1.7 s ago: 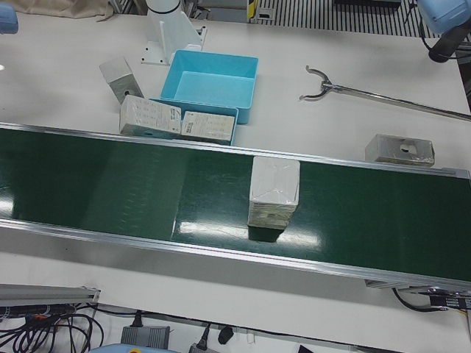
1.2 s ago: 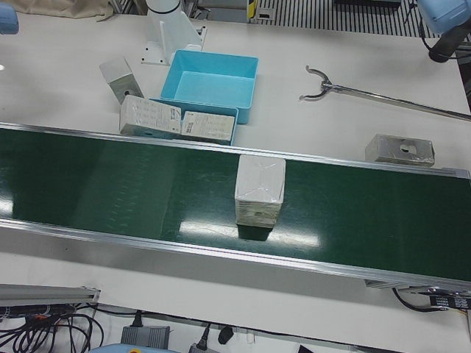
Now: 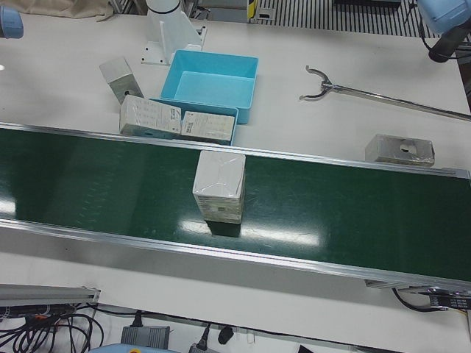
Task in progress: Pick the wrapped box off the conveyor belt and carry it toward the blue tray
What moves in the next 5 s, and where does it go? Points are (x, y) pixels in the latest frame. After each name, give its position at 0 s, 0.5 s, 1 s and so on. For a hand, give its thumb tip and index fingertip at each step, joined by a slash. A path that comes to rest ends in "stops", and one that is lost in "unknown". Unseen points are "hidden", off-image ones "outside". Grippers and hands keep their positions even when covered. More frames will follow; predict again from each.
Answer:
plastic-wrapped white box: (219, 187) (205, 185) (191, 183) (177, 181) (162, 180) (148, 178) (134, 176) (119, 175) (105, 173) (91, 171) (78, 170)

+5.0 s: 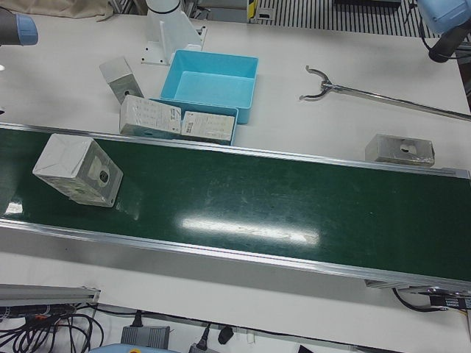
plastic-wrapped white box: (79, 170) (65, 168) (52, 166) (39, 164) (28, 163) (18, 161) (9, 159) (11, 137) (26, 107) (61, 79) (95, 51)
plastic-wrapped white box: (400, 151) (400, 151) (414, 148) (451, 141) hidden hidden hidden hidden hidden hidden hidden
five-fingered robot hand: outside outside outside (1, 100)/(9, 115) (1, 101)/(8, 116) (2, 102)/(8, 116) (3, 103)/(7, 116) (7, 94)/(7, 130) (20, 77)/(18, 136) (53, 54)/(58, 106) (86, 31)/(98, 76)

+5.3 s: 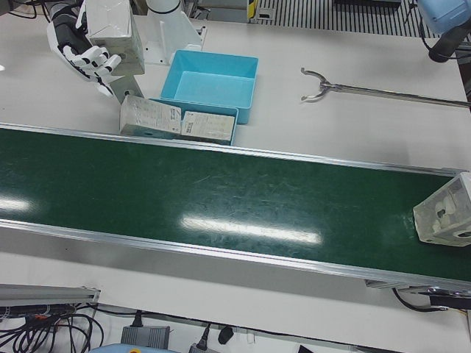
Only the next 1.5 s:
plastic-wrapped white box: (115, 35) (173, 86) (221, 118) (251, 115)
plastic-wrapped white box: (455, 210) (445, 208) (434, 206) (423, 204)
long metal reacher tool: (381, 93) (385, 91) (384, 93) (374, 105)
five-fingered robot hand: (105, 18)/(120, 59) (109, 12)/(112, 69) (87, 22)/(89, 78) (22, 57)/(41, 86)

